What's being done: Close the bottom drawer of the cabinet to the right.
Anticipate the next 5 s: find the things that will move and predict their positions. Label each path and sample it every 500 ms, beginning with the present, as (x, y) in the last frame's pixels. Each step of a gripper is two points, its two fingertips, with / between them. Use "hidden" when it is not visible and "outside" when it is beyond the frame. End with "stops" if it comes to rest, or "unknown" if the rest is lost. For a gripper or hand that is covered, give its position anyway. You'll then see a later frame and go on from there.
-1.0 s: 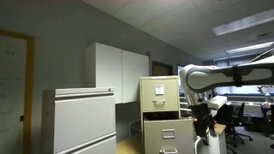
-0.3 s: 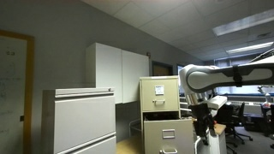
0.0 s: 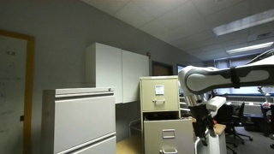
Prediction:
beige filing cabinet drawer: (167, 136) (167, 136) (167, 136) (167, 136) (167, 135) (165, 133) (163, 131) (162, 129) stops
gripper: (213, 137)/(206, 145) (195, 136)/(188, 144) (177, 136)/(175, 139) (166, 131)/(166, 131) (158, 127)/(158, 128) (156, 123)/(156, 123) (159, 119)/(159, 119) (171, 112)/(171, 112) (176, 107)/(176, 107) (173, 110)/(172, 110) (161, 111)/(161, 111)

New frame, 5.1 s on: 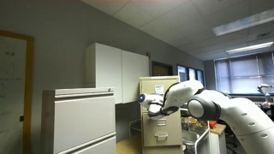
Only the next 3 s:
gripper: (159, 111)/(159, 111) (153, 111)/(153, 111) (149, 115)/(149, 115) (143, 141)/(143, 141) (159, 142)/(159, 142) (159, 131)/(159, 131) (159, 130)/(159, 130)

